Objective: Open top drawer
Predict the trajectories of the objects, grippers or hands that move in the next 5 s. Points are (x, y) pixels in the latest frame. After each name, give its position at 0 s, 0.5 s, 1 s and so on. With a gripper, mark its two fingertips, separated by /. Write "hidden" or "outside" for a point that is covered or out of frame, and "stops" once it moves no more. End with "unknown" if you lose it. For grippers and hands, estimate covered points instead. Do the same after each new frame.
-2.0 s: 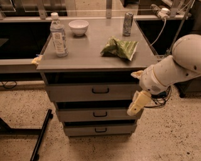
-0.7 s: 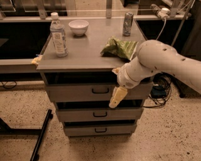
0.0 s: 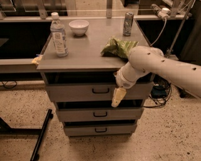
gray drawer with black handle: (99, 88) (99, 88) (99, 88) (99, 88) (99, 88) (99, 89) (99, 91) (99, 92) (100, 93) (100, 94) (100, 96)
robot gripper: (113, 74)/(114, 106) (118, 75)/(119, 106) (123, 75)/(125, 107) (130, 77)/(131, 109) (129, 79)/(131, 109) (132, 79)/(133, 110) (134, 81)/(136, 112) (136, 83)/(139, 114) (137, 86)/(141, 117) (138, 87)/(143, 118) (138, 89)/(144, 119)

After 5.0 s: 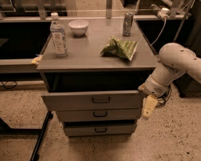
gray drawer with black handle: (100, 96) (100, 97) (100, 98) (100, 98) (100, 98) (100, 98) (100, 98) (100, 98) (100, 98) (100, 99) (100, 103)
robot gripper: (138, 89)/(144, 119) (136, 90)/(144, 117) (129, 92)/(143, 113) (125, 88)/(136, 108) (124, 86)/(136, 108) (125, 85)/(139, 110) (126, 86)/(139, 112) (127, 88)/(141, 115) (128, 90)/(143, 117) (130, 91)/(145, 119) (133, 96)/(151, 124)

